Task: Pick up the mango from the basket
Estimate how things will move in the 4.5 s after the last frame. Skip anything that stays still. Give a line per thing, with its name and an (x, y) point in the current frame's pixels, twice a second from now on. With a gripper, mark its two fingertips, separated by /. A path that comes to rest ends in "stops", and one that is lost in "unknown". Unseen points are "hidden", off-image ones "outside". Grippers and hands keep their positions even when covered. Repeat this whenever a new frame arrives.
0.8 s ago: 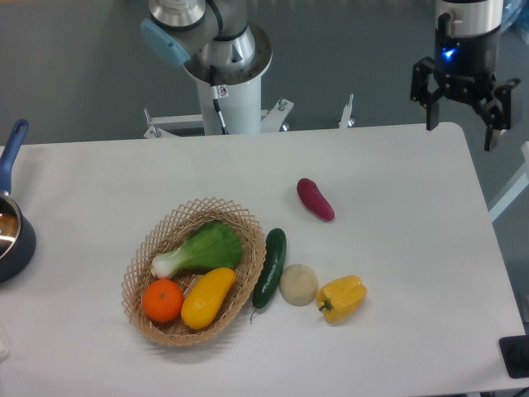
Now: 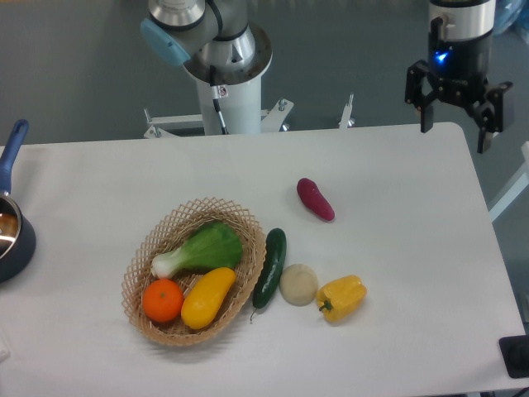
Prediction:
gripper: (479, 149)/(426, 130) (450, 165)/(394, 153) (347, 221)/(295, 205) (284, 264)/(238, 245) (237, 292)/(198, 266) (218, 300)/(184, 271) (219, 304)/(184, 276) (219, 307)/(183, 282) (220, 308)/(185, 283) (209, 302)/(196, 293)

